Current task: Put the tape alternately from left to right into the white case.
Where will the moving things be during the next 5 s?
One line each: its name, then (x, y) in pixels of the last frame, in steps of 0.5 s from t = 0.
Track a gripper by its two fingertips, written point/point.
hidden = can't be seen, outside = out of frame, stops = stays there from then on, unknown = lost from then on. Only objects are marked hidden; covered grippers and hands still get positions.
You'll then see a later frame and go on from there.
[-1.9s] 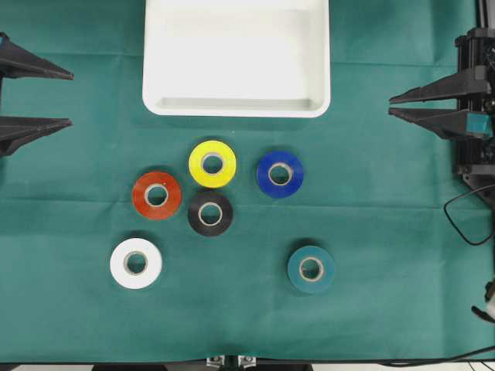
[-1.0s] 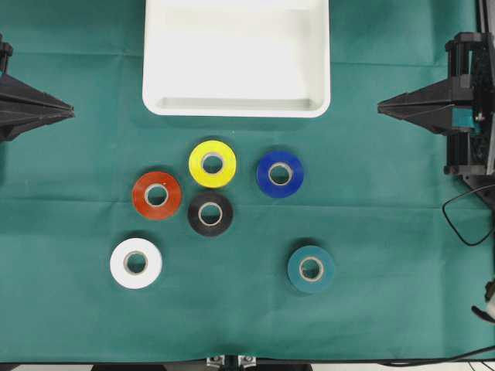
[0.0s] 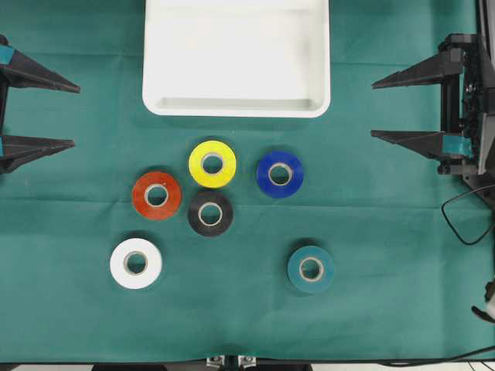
robot's left gripper: (73, 85)/(65, 146) (77, 85)/(70, 145) (89, 81)/(87, 137) (126, 102)/(125, 152) (136, 108)/(136, 156) stops
robot's right gripper: (378, 140)/(376, 83) (350, 142)/(349, 86) (320, 142)/(321, 90) (300, 148)/(303, 100) (285, 152)/(289, 107) (285, 152)/(288, 107) (290, 181)/(292, 136) (290, 193)/(293, 149) (280, 205)/(284, 163) (280, 212)/(285, 171) (278, 214)/(283, 174)

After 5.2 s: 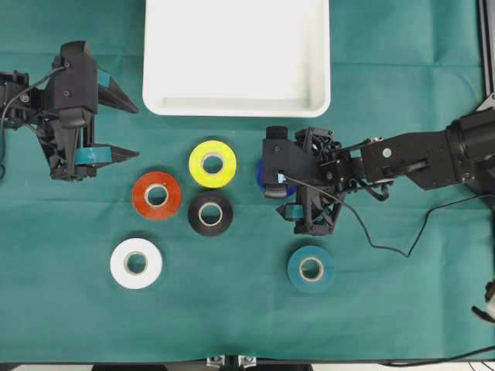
blue tape roll: (280, 174) (280, 174) (278, 173) (269, 174) (268, 161) (275, 112) (282, 62) (287, 22) (287, 19) (288, 21) (285, 26)
robot's right gripper: (277, 214)/(283, 174) (273, 215)/(279, 176) (273, 202)/(276, 187) (265, 200)/(268, 185) (263, 185)/(266, 169) (264, 101)/(269, 86) (277, 57)/(284, 44) (276, 40)/(283, 27) (278, 39)/(285, 26) (274, 49)/(292, 17) (272, 54)/(291, 17)

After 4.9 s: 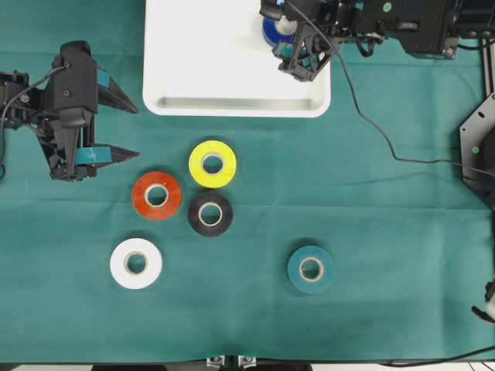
robot's left gripper: (138, 108)/(138, 156) (138, 108)/(138, 156) (138, 108)/(138, 156) (138, 108)/(138, 156) (138, 108)/(138, 156) (138, 123)/(138, 170) (151, 147)/(152, 192) (151, 153)/(155, 196) (156, 158)/(160, 199) (156, 160)/(161, 200) (157, 180)/(158, 184)
robot's right gripper: (272, 52)/(293, 16) (260, 72)/(276, 32) (250, 120)/(260, 74) (254, 162)/(257, 116) (261, 180)/(264, 134) (263, 180)/(266, 134) stops

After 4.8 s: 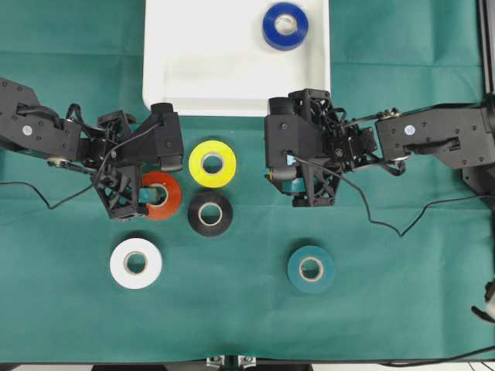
red tape roll: (156, 195) (153, 197) (151, 196) (154, 184) (163, 124) (176, 81) (180, 75) (184, 70) stops
robot's left gripper: (157, 172)/(159, 189) (157, 181)/(157, 185) (154, 179)/(155, 182) (159, 166)/(159, 170) (168, 105)/(169, 109) (181, 59)/(181, 63) (185, 45)/(186, 49) (184, 46)/(185, 54) (180, 27)/(186, 76) (182, 37)/(187, 85) (178, 60)/(181, 110)

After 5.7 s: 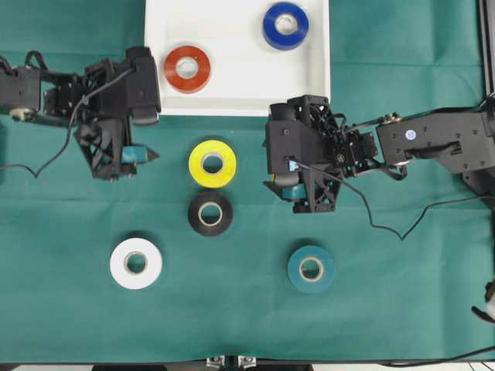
robot's left gripper: (157, 111)/(161, 159) (148, 119)/(152, 166) (143, 120)/(147, 167) (137, 122)/(140, 168) (139, 122)/(142, 168) (137, 123)/(141, 169) (134, 123)/(137, 169) (134, 124)/(137, 169) (133, 124)/(137, 169) (130, 122)/(133, 168) (129, 122)/(132, 169)
robot's right gripper: (266, 188)/(267, 143) (263, 189)/(270, 146) (234, 186)/(250, 148) (212, 178)/(233, 140) (205, 174)/(233, 142) (201, 165)/(231, 135) (205, 159)/(235, 132) (203, 161)/(231, 134) (212, 152)/(222, 143) (206, 156)/(216, 146) (209, 151)/(219, 141)

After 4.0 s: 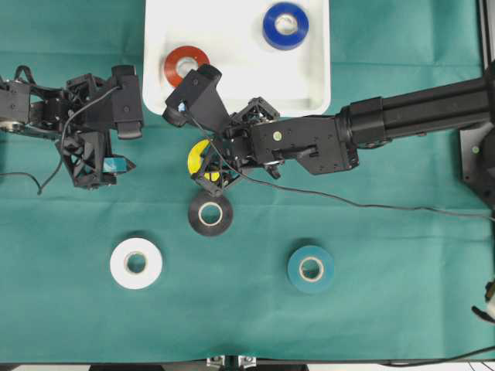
yellow tape roll: (210, 162) (210, 159) (209, 157) (218, 126) (229, 87) (235, 66) (236, 67) (234, 77) stops
robot's right gripper: (212, 152)/(222, 143) (206, 156)/(215, 146) (209, 151)/(219, 140) (229, 98)/(240, 88) (236, 60)/(248, 52) (238, 59)/(249, 51) (240, 59)/(251, 51) (224, 68)/(257, 43) (221, 74)/(253, 49) (213, 91)/(244, 61) (214, 123)/(242, 89)

